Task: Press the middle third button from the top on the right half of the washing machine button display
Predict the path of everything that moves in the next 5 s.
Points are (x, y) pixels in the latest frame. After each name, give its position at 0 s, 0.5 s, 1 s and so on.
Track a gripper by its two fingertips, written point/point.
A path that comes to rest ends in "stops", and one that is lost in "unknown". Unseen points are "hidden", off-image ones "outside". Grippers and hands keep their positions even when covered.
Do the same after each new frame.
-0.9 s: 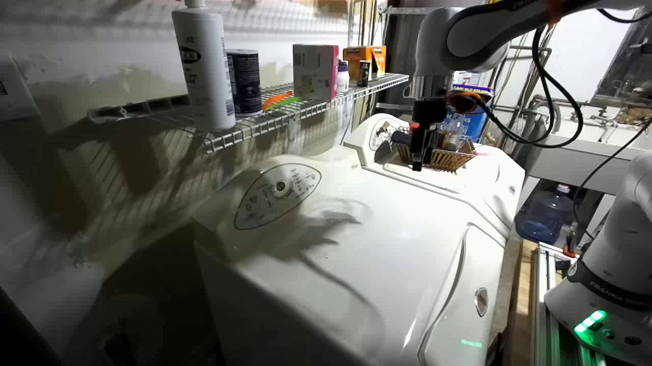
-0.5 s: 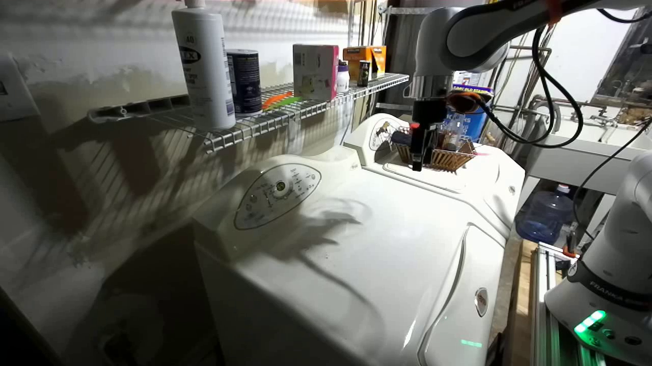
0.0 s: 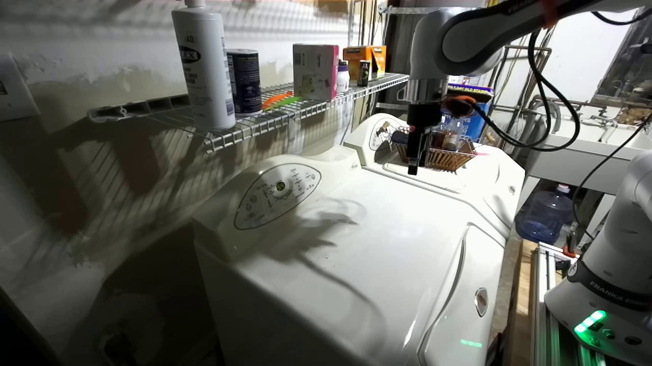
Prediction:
gripper: (421, 166)/(413, 174) (379, 182)/(368, 187) (343, 185)/(336, 186) (327, 186)/(326, 186) (326, 185)/(326, 185) (319, 191)/(319, 191) (311, 193)/(311, 193) (306, 192)/(306, 192) stops

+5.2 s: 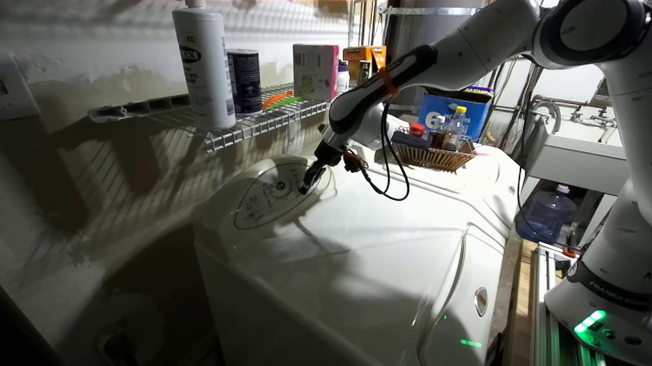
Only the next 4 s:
gripper: (303, 193)/(303, 193) (303, 192)/(303, 192) (304, 191)/(304, 191) (304, 191)/(303, 191) (303, 191)/(302, 191) (302, 192)/(302, 192) (320, 200)/(314, 201) (339, 168)/(324, 177) (346, 141)/(327, 157)

